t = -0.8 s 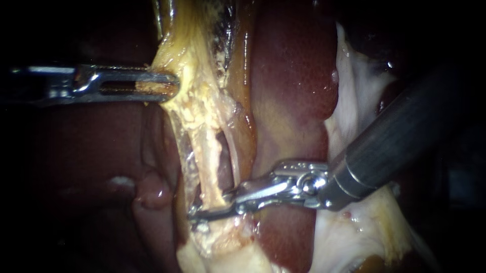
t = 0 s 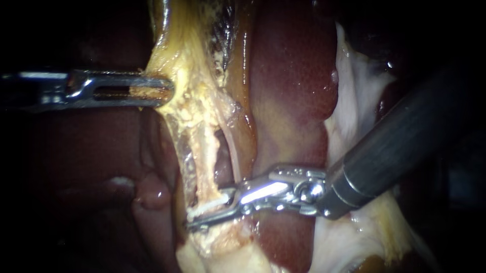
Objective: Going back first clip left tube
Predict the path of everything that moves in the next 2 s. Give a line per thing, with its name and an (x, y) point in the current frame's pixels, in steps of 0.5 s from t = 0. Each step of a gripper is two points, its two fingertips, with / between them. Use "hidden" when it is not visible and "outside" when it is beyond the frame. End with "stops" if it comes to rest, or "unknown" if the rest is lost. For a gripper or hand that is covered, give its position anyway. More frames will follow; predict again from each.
yellow gallbladder with tubes: (194, 97) (191, 97) (189, 99) (203, 99) (211, 99)
left gripper: (175, 89)/(171, 92) (168, 91)/(164, 94) (166, 95)/(162, 97) (190, 97)/(186, 99) (204, 98)/(200, 101)
right gripper: (185, 226)/(192, 200) (206, 228)/(210, 187) (259, 202)/(254, 153) (273, 191)/(268, 139) (281, 185)/(276, 131)

